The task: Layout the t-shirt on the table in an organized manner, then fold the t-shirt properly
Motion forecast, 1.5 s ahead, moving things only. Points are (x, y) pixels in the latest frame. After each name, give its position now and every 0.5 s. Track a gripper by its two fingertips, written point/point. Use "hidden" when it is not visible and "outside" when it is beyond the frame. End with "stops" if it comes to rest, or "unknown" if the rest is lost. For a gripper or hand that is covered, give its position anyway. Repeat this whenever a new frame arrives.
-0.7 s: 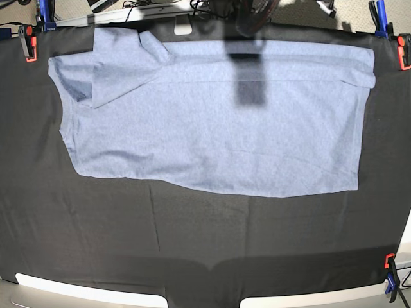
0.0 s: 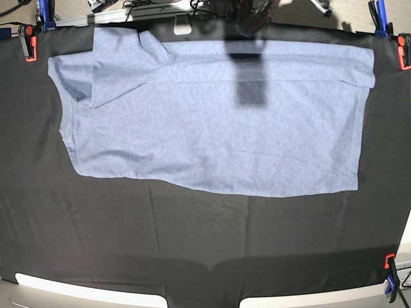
robot's left gripper: outside outside (281, 8)/(277, 8) (270, 8)/(265, 9)

